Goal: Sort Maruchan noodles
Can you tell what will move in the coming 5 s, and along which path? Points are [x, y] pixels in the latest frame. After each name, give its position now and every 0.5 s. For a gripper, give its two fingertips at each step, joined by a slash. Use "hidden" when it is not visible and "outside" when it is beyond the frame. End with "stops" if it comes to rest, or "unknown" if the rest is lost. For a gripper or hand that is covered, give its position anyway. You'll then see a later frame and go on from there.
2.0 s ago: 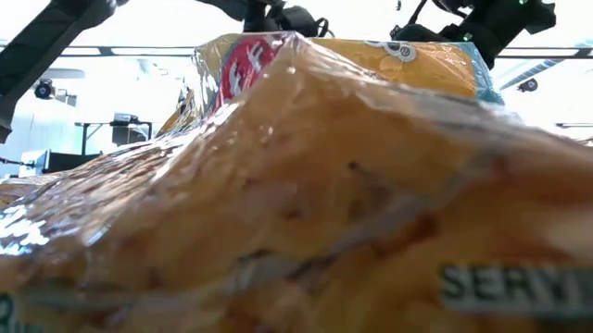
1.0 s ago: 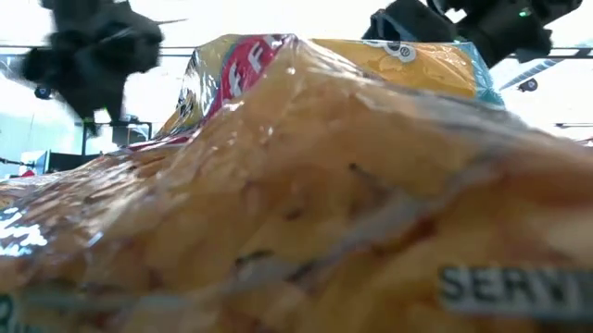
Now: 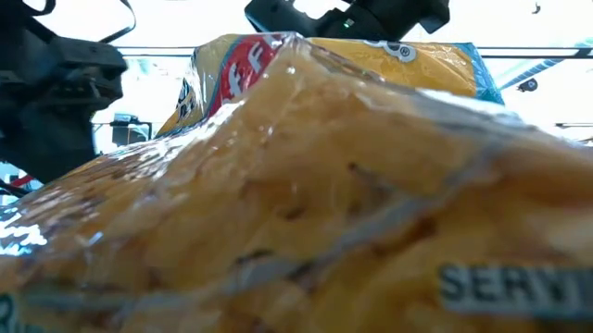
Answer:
left gripper: [69, 213]/[102, 208] [120, 222]/[153, 215] [130, 220]/[153, 215] [88, 236]/[107, 231] [91, 241]/[109, 236] [94, 245]/[112, 240] [100, 245]/[119, 240] [111, 248]/[130, 243] [121, 249]/[140, 244] [130, 250]/[149, 245] [132, 250]/[150, 245]
right gripper: [310, 120]/[338, 130] [310, 120]/[338, 130] [329, 130]/[357, 139] [338, 125]/[366, 134] [323, 127]/[351, 137] [307, 129]/[334, 138] [292, 125]/[320, 134] [287, 130]/[315, 139] [272, 140]/[297, 149] [260, 149]/[283, 158] [264, 153]/[283, 159]

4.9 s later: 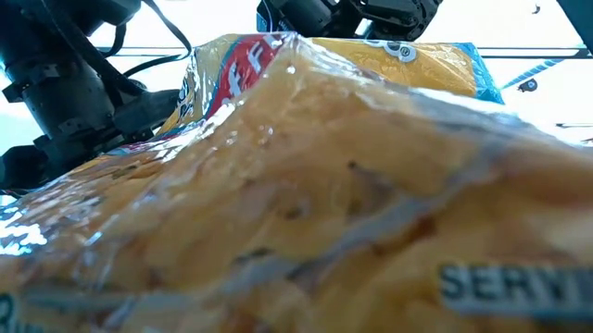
left gripper: [132, 250]/[150, 245] [127, 242]/[146, 238] [106, 235]/[124, 230] [80, 242]/[98, 237] [71, 245]/[90, 240] [56, 245]/[74, 240] [108, 234]/[132, 226] [150, 228]/[178, 218] [179, 230]/[206, 220] [192, 232]/[220, 221] [195, 233]/[223, 222]
right gripper: [264, 153]/[283, 159] [264, 153]/[283, 159] [264, 153]/[283, 159] [266, 151]/[285, 158] [272, 149]/[291, 155] [301, 139]/[320, 145] [301, 150]/[320, 157] [301, 157]/[320, 164] stops

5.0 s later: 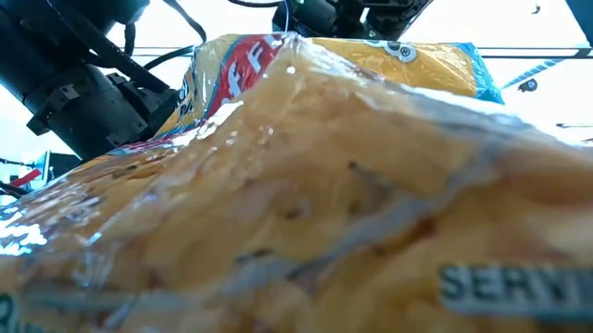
left gripper: [195, 233]/[222, 222] [202, 231]/[229, 220] [214, 231]/[238, 222] [218, 230]/[234, 222] [218, 201]/[233, 193] [218, 212]/[233, 204] [218, 224]/[233, 216] [218, 231]/[233, 224] stops
right gripper: [301, 157]/[320, 164] [301, 162]/[320, 168] [305, 166]/[324, 173] [306, 166]/[324, 173] [306, 166]/[324, 173] [306, 166]/[324, 173] [308, 164]/[327, 170] [313, 165]/[332, 171] [323, 173]/[341, 179] [330, 176]/[348, 182] [332, 176]/[350, 182]

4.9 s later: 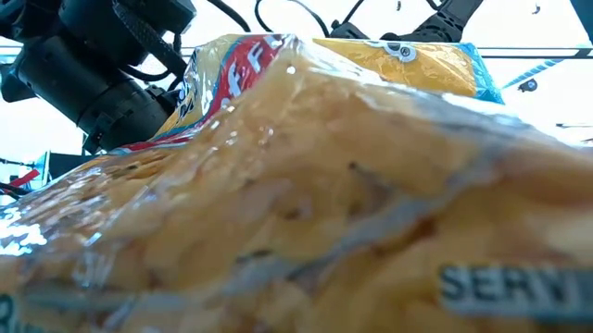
left gripper: [221, 229]/[236, 222] [222, 227]/[238, 219] [211, 222]/[228, 214] [199, 217]/[217, 208] [195, 210]/[214, 201] [222, 199]/[241, 190] [222, 222]/[241, 213] [222, 224]/[240, 214] stops
right gripper: [332, 176]/[350, 182] [332, 176]/[350, 182] [332, 172]/[351, 179] [333, 169]/[352, 176] [334, 168]/[352, 175] [334, 176]/[352, 182] [334, 176]/[352, 182] [334, 172]/[352, 179] [334, 169]/[352, 176] [334, 165]/[352, 171] [334, 157]/[352, 164]

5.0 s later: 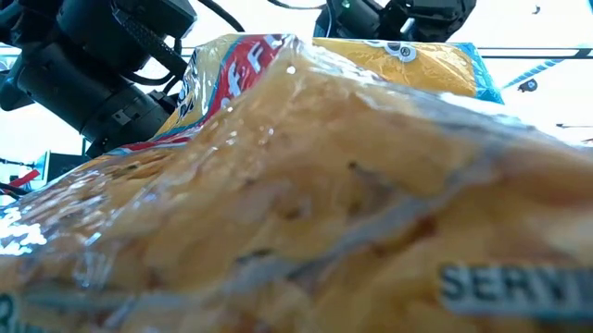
left gripper: [221, 227]/[239, 217] [220, 226]/[239, 216] [208, 213]/[236, 202] [204, 199]/[232, 188] [206, 193]/[233, 183] [216, 169]/[242, 160] [232, 157]/[255, 153] [232, 157]/[255, 153] [222, 161]/[246, 156] [197, 170]/[225, 165] [172, 179]/[203, 174]
right gripper: [334, 157]/[352, 164] [329, 166]/[347, 173] [329, 166]/[347, 173] [349, 142]/[372, 148] [384, 114]/[407, 120] [414, 111]/[437, 117] [398, 135]/[421, 140] [389, 143]/[412, 148] [387, 140]/[410, 145] [382, 131]/[405, 137] [376, 122]/[400, 128]

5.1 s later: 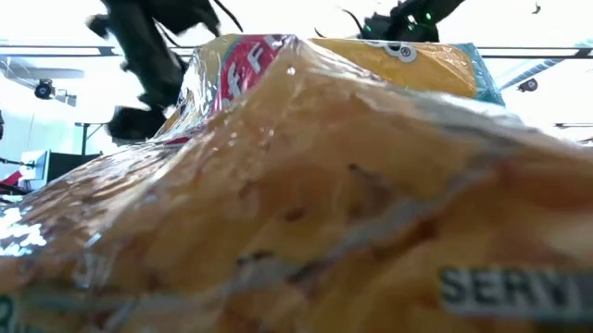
left gripper: [167, 180]/[199, 176] [97, 189]/[130, 184] [70, 200]/[104, 194] [107, 213]/[144, 203] [164, 210]/[191, 201] [187, 217]/[208, 208] [190, 216]/[208, 207] [190, 212]/[208, 205] [190, 211]/[208, 203] [190, 203]/[208, 196] [171, 199]/[196, 191]
right gripper: [375, 120]/[398, 127] [361, 117]/[384, 124] [349, 118]/[373, 125] [343, 125]/[366, 131] [342, 116]/[365, 122] [334, 119]/[358, 126] [334, 130]/[358, 137] [344, 144]/[367, 151] [347, 157]/[371, 164] [347, 157]/[371, 164] [359, 142]/[383, 149]

